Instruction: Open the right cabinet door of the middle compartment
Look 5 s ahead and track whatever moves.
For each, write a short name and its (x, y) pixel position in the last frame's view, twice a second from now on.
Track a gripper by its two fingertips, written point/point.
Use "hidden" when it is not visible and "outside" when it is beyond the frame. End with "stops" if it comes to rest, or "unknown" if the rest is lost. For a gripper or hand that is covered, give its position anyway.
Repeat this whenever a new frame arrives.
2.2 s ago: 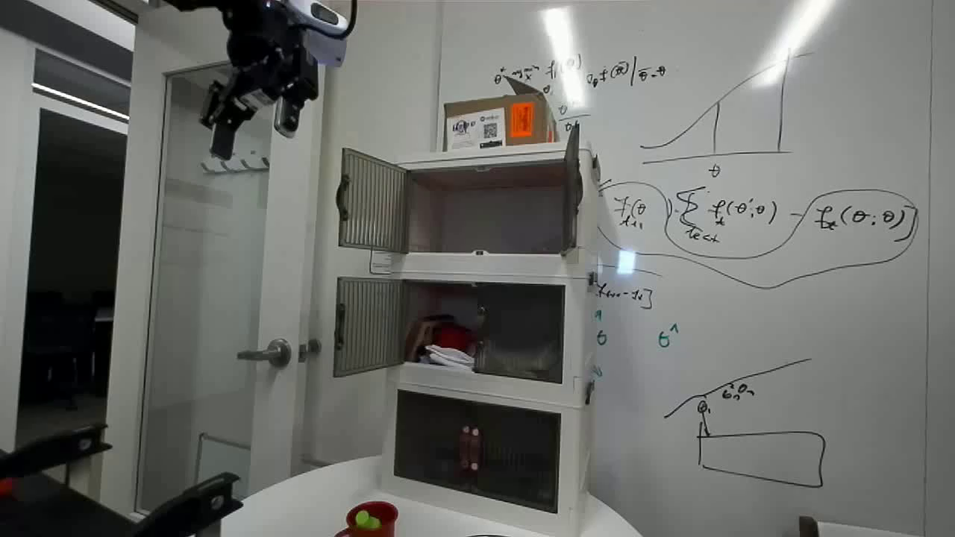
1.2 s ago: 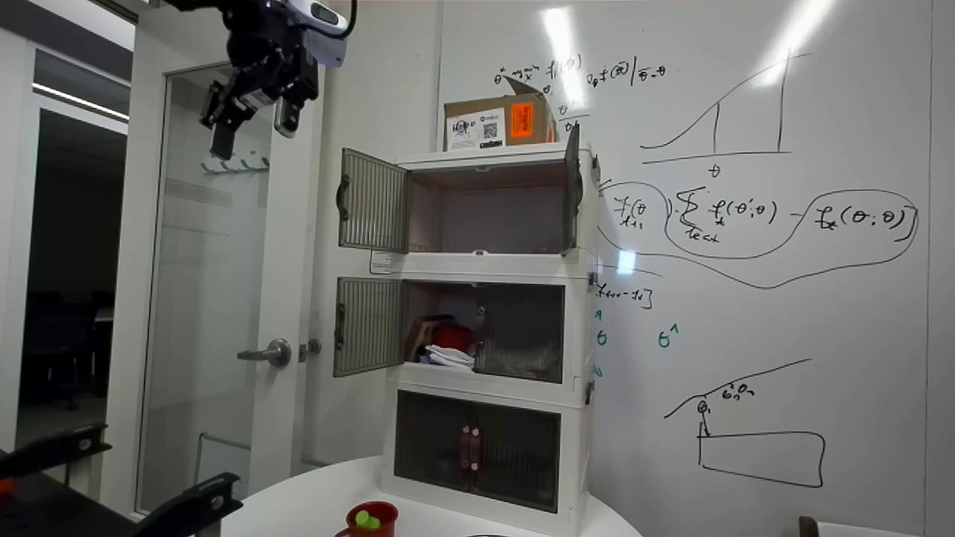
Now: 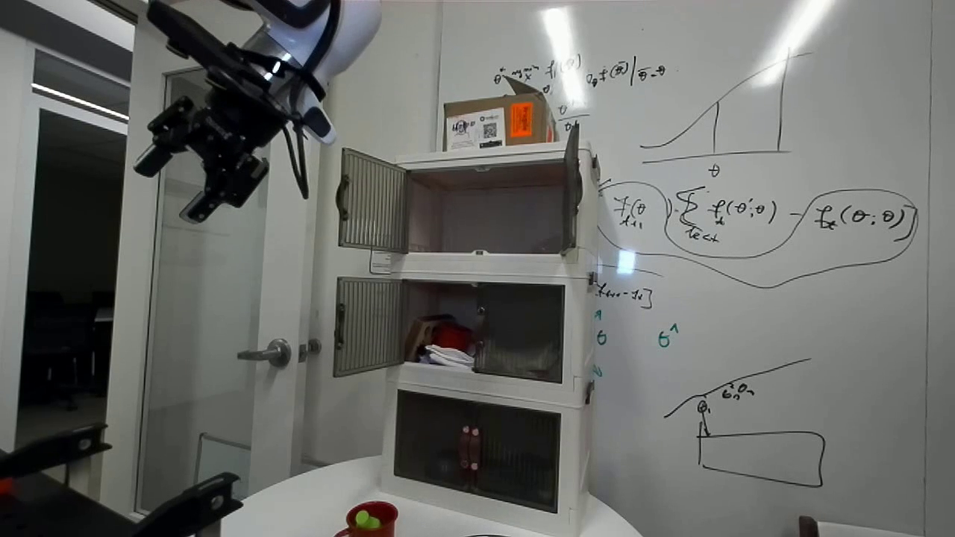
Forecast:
gripper: (188, 223)/(144, 180) (192, 233)/(166, 173) (178, 237)/(152, 163) (156, 232)/(131, 151) (190, 231)/(162, 159) (276, 261)/(241, 204) (362, 273)/(321, 236) (417, 292)/(374, 271) (435, 302)/(394, 284) (424, 314)/(381, 294) (434, 304)/(391, 289)

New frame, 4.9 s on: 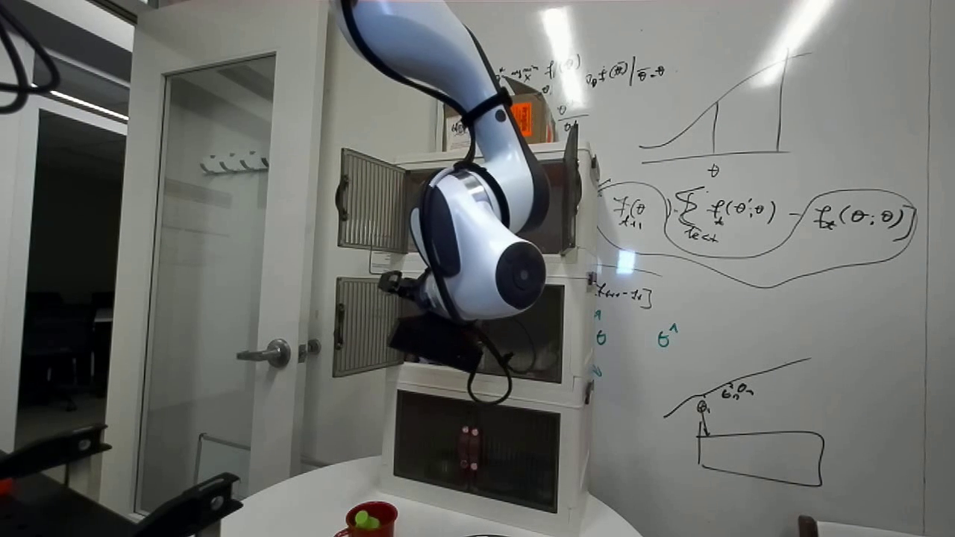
gripper: (428, 309)/(385, 292) (436, 311)/(395, 300) (451, 326)/(412, 320) (477, 323)/(439, 319) (478, 329)/(440, 327) (475, 330)/(438, 328) (472, 327)/(435, 326) (473, 327)/(436, 326) (484, 324)/(447, 323) (481, 324)/(444, 324) (472, 332)/(440, 331)

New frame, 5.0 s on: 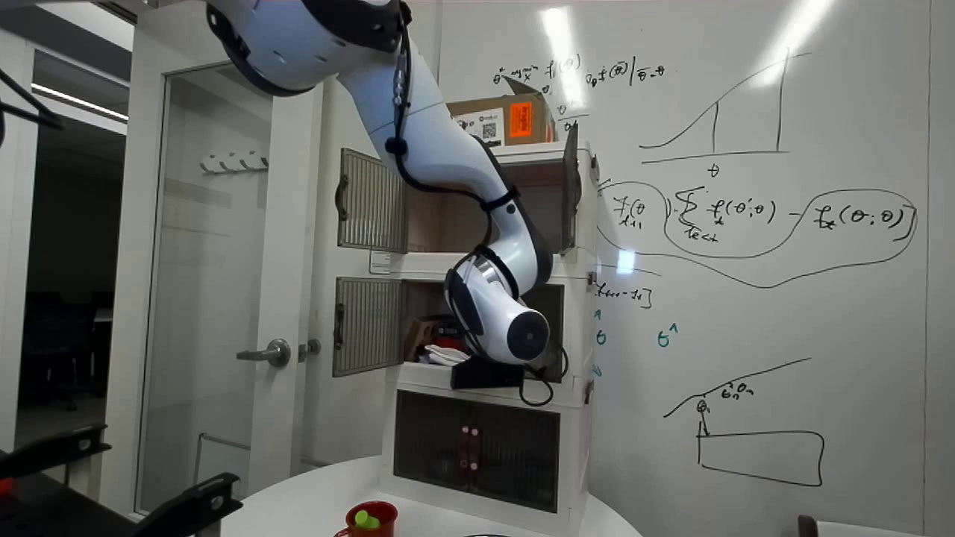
gripper: (472, 332)/(440, 331) (472, 332)/(455, 332) (474, 333)/(449, 333) (471, 334)/(465, 334) (469, 335)/(467, 335) (491, 329)/(467, 326) (496, 321)/(456, 304) (490, 319)/(450, 296) (446, 334)/(409, 301) (425, 327)/(389, 293) (434, 302)/(399, 278)

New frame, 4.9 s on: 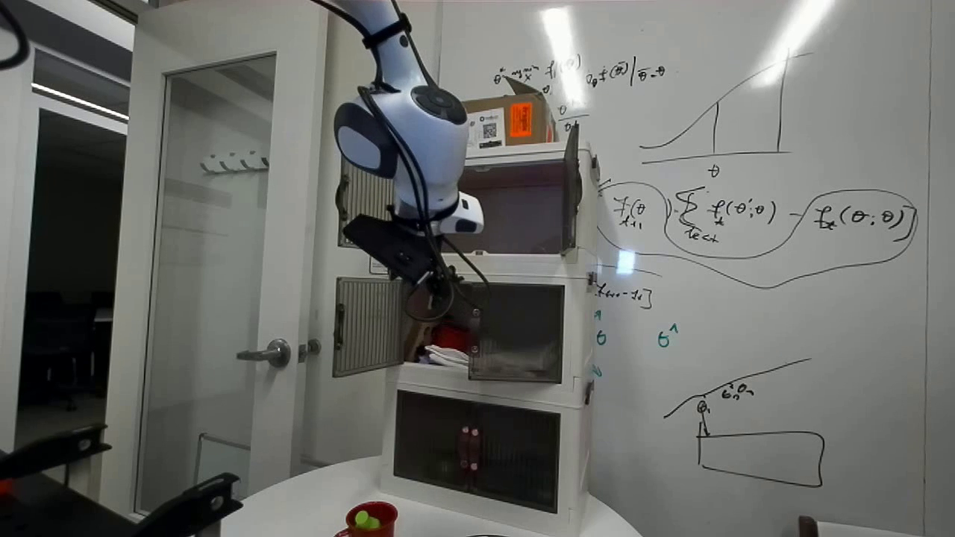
smoky translucent cabinet door: (573, 188) (573, 188) (573, 188) (573, 188) (573, 188) (573, 188) (573, 188) (580, 189) (579, 189) (552, 194) (536, 197)
gripper: (430, 306)/(395, 281) (472, 278)/(437, 265) (494, 299)/(464, 285) (497, 278)/(473, 262) (517, 290)/(492, 278) (522, 299)/(498, 288) (544, 312)/(516, 301) (556, 295)/(517, 286) (587, 287)/(538, 283) (568, 264)/(521, 252) (515, 216)/(470, 198)

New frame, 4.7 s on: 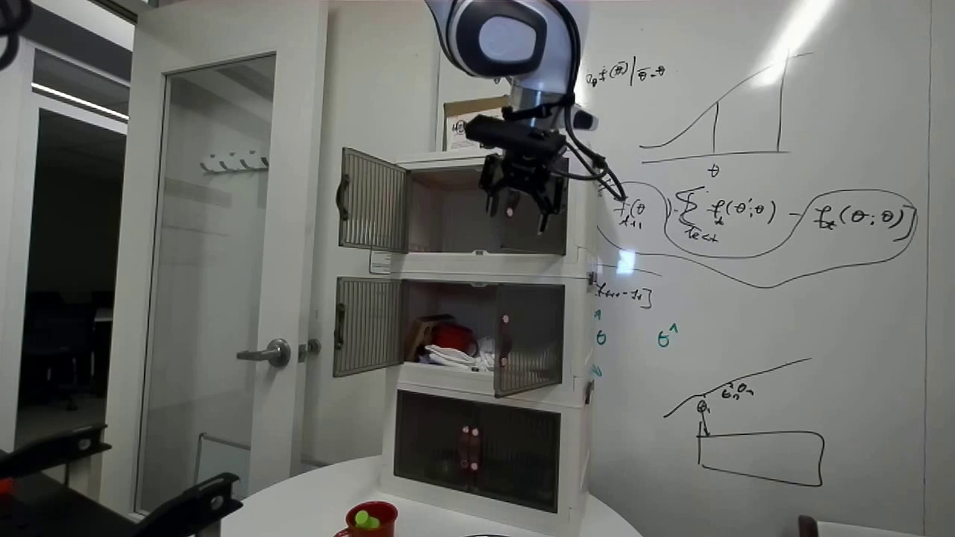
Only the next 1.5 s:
gripper: (539, 234)/(495, 219) (495, 213)/(448, 192) (392, 234)/(342, 205) (326, 265)/(269, 242)

